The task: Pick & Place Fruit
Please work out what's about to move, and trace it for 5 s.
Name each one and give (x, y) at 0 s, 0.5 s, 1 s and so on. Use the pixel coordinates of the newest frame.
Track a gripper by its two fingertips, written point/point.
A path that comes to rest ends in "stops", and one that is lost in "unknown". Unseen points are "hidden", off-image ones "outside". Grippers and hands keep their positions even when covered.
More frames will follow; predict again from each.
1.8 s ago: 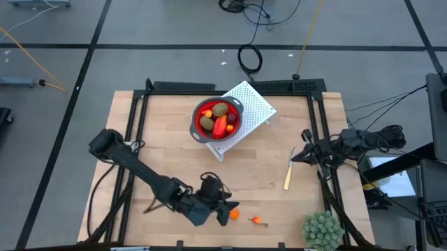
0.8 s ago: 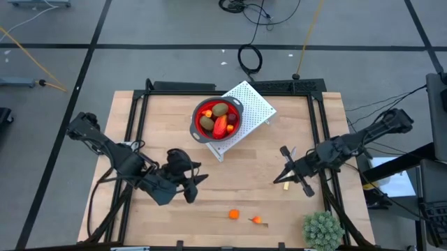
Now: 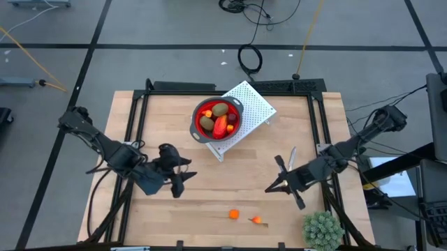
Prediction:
robot's left gripper: (193, 162)/(198, 172) (184, 160)/(185, 170) (175, 156)/(173, 167) (170, 163)/(166, 174) (167, 162)/(162, 173) stops
robot's right gripper: (265, 192)/(265, 192) (264, 189)/(264, 189) (256, 192)/(256, 192) (238, 204)/(238, 204) (233, 217)/(233, 217) (236, 225)/(236, 225) (232, 221)/(231, 219) (232, 224)/(228, 213) (235, 224)/(230, 210) (236, 221)/(232, 207) (235, 220)/(231, 207)

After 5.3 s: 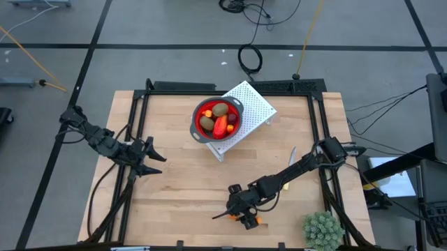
round orange fruit: (234, 215) (233, 215) (229, 198) (224, 182) (220, 170) (220, 169) (224, 168) (255, 178) (245, 173) (222, 155) (225, 155)
robot's left gripper: (167, 162)/(162, 173) (167, 162)/(162, 173) (167, 162)/(162, 172) (166, 162)/(162, 172) (165, 160)/(159, 168) (170, 163)/(164, 172) (172, 164)/(166, 173) (177, 162)/(172, 172) (176, 161)/(172, 171) (184, 155)/(182, 166) (203, 149)/(205, 160)
robot's right gripper: (236, 220)/(231, 209) (235, 219)/(231, 210) (231, 216)/(228, 209) (223, 189)/(222, 180) (218, 174)/(218, 164) (218, 171)/(217, 162) (221, 170)/(220, 158) (263, 187)/(253, 175) (236, 178)/(230, 167) (220, 157)/(223, 148) (223, 158)/(224, 149)

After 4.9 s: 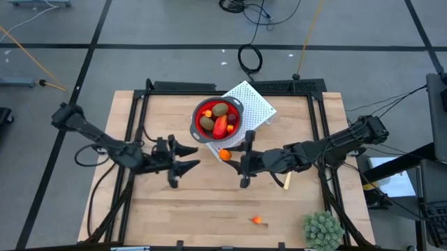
round orange fruit: (225, 155) (225, 155) (225, 155) (224, 154) (224, 150) (224, 140) (223, 130) (216, 119) (211, 118) (216, 124) (213, 127)
robot's left gripper: (198, 150)/(199, 161) (219, 150)/(222, 160) (224, 150)/(228, 159) (227, 148)/(231, 157) (229, 152)/(230, 156) (228, 147)/(230, 151) (228, 126)/(230, 129) (219, 115)/(222, 119) (212, 115)/(216, 119) (213, 122)/(217, 129) (206, 116)/(213, 125)
robot's right gripper: (223, 158)/(224, 149) (224, 158)/(224, 149) (224, 158)/(224, 150) (223, 158)/(223, 150) (223, 159)/(223, 149) (233, 154)/(235, 141) (258, 157)/(259, 147) (273, 155)/(273, 153) stops

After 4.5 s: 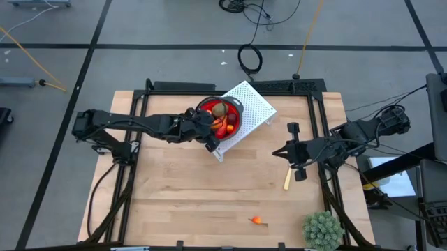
round orange fruit: (216, 124) (213, 127) (210, 129) stops
robot's left gripper: (213, 122)/(217, 129) (206, 116)/(213, 125) (210, 129)/(216, 139) (211, 148)/(212, 151) (208, 153)/(208, 153) (199, 160)/(200, 161) (179, 162)/(179, 162) (172, 163)/(172, 163) (169, 159)/(168, 160) stops
robot's right gripper: (273, 153)/(273, 153) (273, 156)/(273, 156) (276, 169)/(276, 169) (273, 187)/(273, 186) (265, 198)/(264, 198) (254, 213)/(254, 213) (248, 223)/(248, 223) (251, 223)/(251, 223) (256, 227)/(255, 219) (257, 232)/(255, 220) (256, 227)/(255, 215)

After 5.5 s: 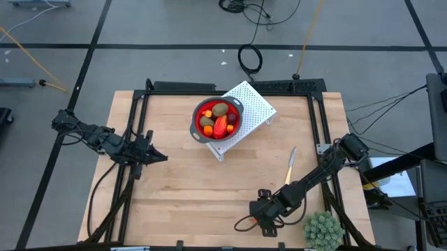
small red-orange fruit with stem: (256, 220) (256, 220) hidden hidden (247, 208) (236, 206) (231, 203) (262, 203) (241, 188) (224, 170) (220, 143)
robot's right gripper: (258, 225)/(258, 213) (259, 222)/(257, 211) (257, 220)/(255, 208) (255, 215)/(253, 207) (245, 213)/(244, 208) (234, 210)/(233, 205) (231, 205)/(227, 201) (266, 204)/(259, 198) (252, 201)/(246, 194) (221, 172)/(222, 166) (218, 141)/(220, 135)

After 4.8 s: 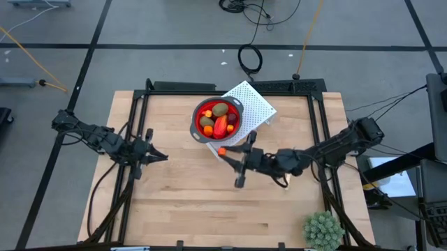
small red-orange fruit with stem: (221, 151) (219, 129) (218, 120) (220, 121) (222, 122) (223, 124) (224, 126) (227, 128) stops
robot's left gripper: (168, 159)/(168, 160) (168, 157)/(168, 158) (171, 149)/(171, 150) (172, 149)/(172, 150) (168, 149)/(168, 150) (169, 151)/(169, 152) (172, 152)/(172, 153) stops
robot's right gripper: (219, 153)/(221, 147) (218, 122)/(221, 117) (216, 120)/(218, 115) (217, 122)/(219, 117) (220, 124)/(222, 120) (221, 128)/(223, 124) (222, 129)/(224, 124) (222, 130)/(224, 124) (226, 135)/(226, 131) (238, 138)/(238, 137) (260, 139)/(260, 139)

